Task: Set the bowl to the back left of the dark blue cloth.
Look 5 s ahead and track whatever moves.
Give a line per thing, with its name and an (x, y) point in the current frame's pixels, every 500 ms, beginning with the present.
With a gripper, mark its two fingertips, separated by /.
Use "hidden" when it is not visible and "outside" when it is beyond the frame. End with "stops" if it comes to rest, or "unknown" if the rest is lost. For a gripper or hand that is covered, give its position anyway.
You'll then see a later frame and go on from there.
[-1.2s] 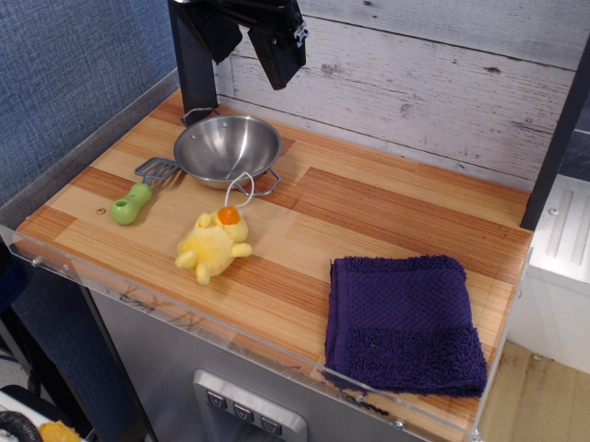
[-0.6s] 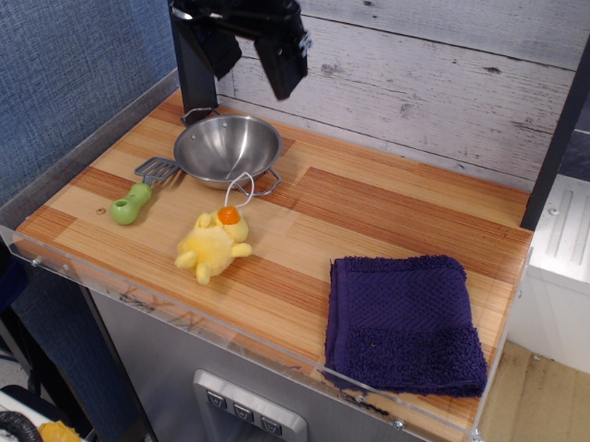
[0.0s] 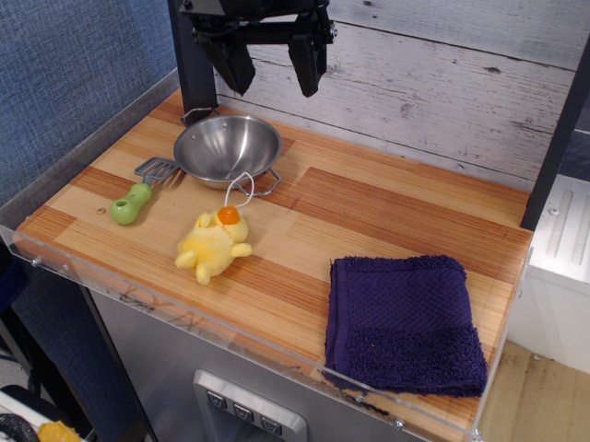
metal bowl with wire handles: (228, 151) (228, 151) (228, 151) (228, 151) (219, 150) (212, 143) (219, 110) (225, 77) (254, 40) (347, 77) (385, 136)
black robot gripper: (242, 94)/(309, 96) (243, 124)/(308, 123) (242, 139)/(304, 140) (241, 153)/(300, 158) (245, 158)/(282, 163) (249, 152)/(265, 157) (250, 110)/(265, 115) (251, 67)/(265, 73) (285, 28)/(294, 35) (372, 72)/(379, 78) (402, 139)/(409, 145)

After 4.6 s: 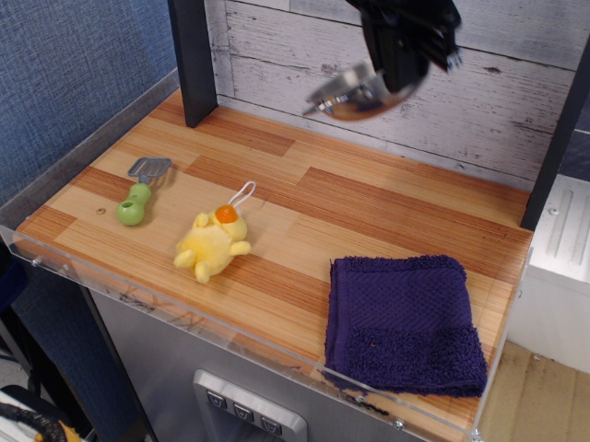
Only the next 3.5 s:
metal bowl with wire handles: (367, 89) (390, 148) (403, 186) (403, 193) (402, 201) (390, 208) stops
black robot gripper: (390, 87)/(396, 93) (405, 152)/(413, 159) (415, 200)/(422, 207) (414, 223)/(421, 231) (413, 245)/(420, 255) (394, 235)/(414, 269) (395, 203)/(420, 252) (407, 124)/(431, 175)

